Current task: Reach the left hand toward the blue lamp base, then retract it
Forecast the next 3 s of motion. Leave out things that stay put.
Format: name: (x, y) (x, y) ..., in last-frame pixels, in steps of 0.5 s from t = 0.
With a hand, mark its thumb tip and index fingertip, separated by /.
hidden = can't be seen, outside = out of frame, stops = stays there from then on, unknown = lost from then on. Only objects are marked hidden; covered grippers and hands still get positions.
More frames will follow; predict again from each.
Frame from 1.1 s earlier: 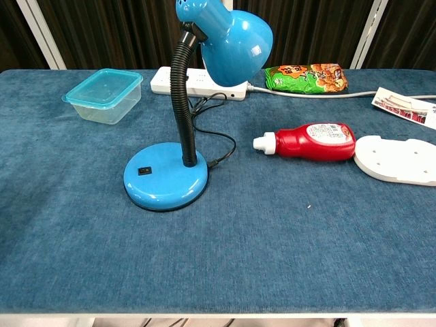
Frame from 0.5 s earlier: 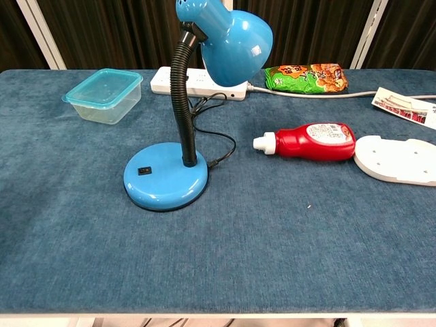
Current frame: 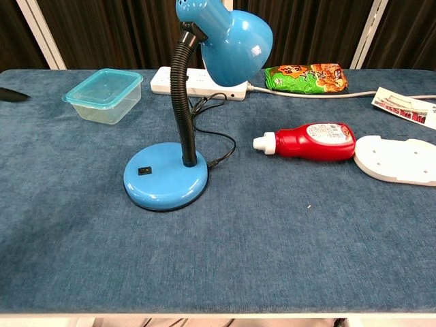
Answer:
five-fingered robot hand: (0, 170)/(29, 97) (72, 210)/(119, 148) (103, 218)/(148, 169) (104, 217)/(148, 170) (100, 219)/(145, 171) (91, 197)/(129, 140) outside

